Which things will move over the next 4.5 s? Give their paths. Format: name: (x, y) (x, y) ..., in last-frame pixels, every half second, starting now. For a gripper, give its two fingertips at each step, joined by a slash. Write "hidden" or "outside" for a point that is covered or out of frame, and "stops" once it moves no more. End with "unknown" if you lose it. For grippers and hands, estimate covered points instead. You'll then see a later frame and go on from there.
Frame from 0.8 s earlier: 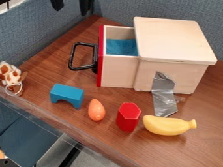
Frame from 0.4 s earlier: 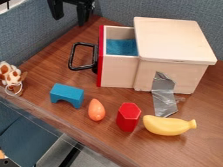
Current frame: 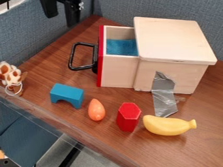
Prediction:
spotted plush giraffe: (10, 77) (10, 77) (10, 77) (10, 77) (10, 77) (10, 77) (10, 77) (12, 77) (23, 72) (33, 67)
black robot gripper: (52, 17)/(71, 27) (26, 23)/(49, 34) (1, 30)/(27, 41) (1, 45)/(28, 55) (0, 54)/(22, 64) (0, 61)/(16, 70) (0, 66)/(13, 74) (2, 71)/(13, 79) (11, 72)/(30, 79) (21, 73)/(46, 79)

